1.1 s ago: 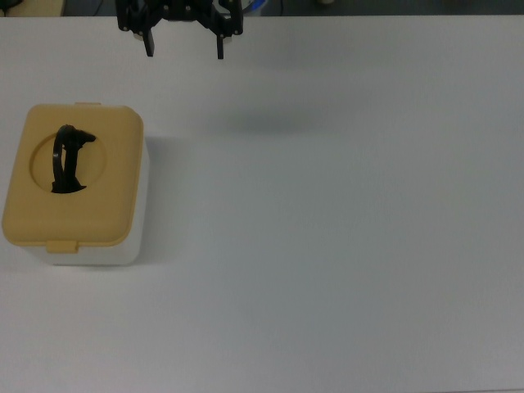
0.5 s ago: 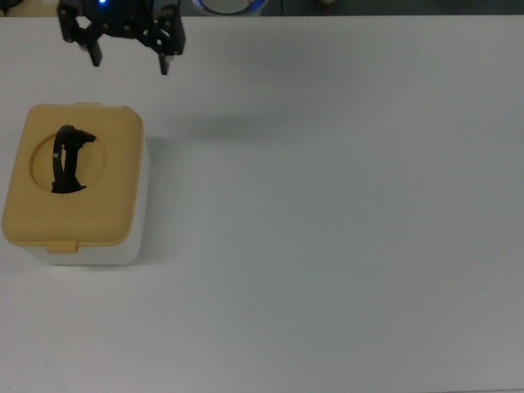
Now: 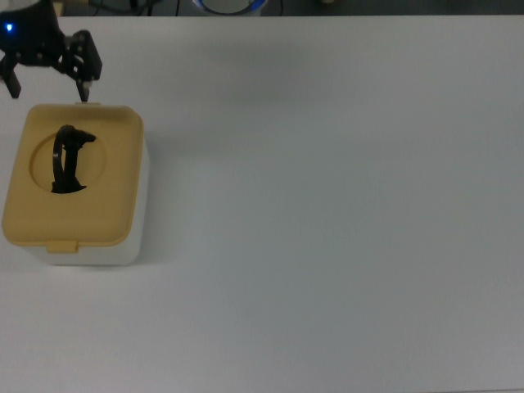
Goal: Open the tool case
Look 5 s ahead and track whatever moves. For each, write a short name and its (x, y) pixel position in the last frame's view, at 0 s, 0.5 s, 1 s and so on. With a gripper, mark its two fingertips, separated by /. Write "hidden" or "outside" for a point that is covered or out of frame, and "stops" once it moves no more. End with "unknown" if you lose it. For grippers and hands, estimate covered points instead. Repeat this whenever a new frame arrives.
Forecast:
yellow lid with black handle: (73, 174) (73, 174) (73, 174) (75, 174) (69, 167) (83, 149) (190, 146) (244, 160) (263, 181) (272, 196) (271, 198)
gripper: (19, 92)/(83, 96) (19, 138)/(79, 140) (47, 148)/(74, 148) (63, 151)/(71, 151) (57, 144)/(65, 144) (72, 121)/(80, 121) (179, 120)/(186, 120) (240, 136)/(247, 135) (258, 155)/(264, 155) (269, 178)/(275, 178) (268, 180)/(276, 179)

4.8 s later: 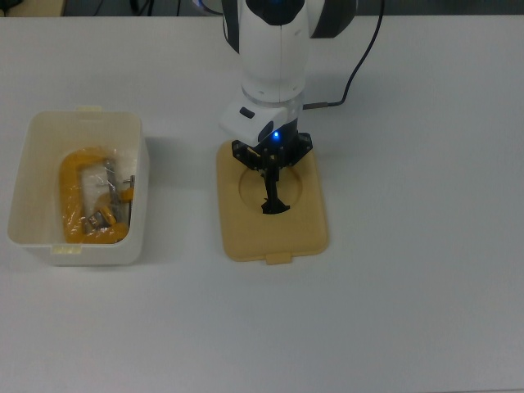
gripper: (269, 179)/(275, 179) (259, 180)/(284, 178) (184, 129)/(242, 133) (119, 53)/(182, 60) (128, 48)/(190, 46) (147, 49)/(208, 47) (156, 51)/(218, 48) (182, 56)/(244, 51) (175, 52)/(237, 49) (157, 47)/(221, 46) unknown

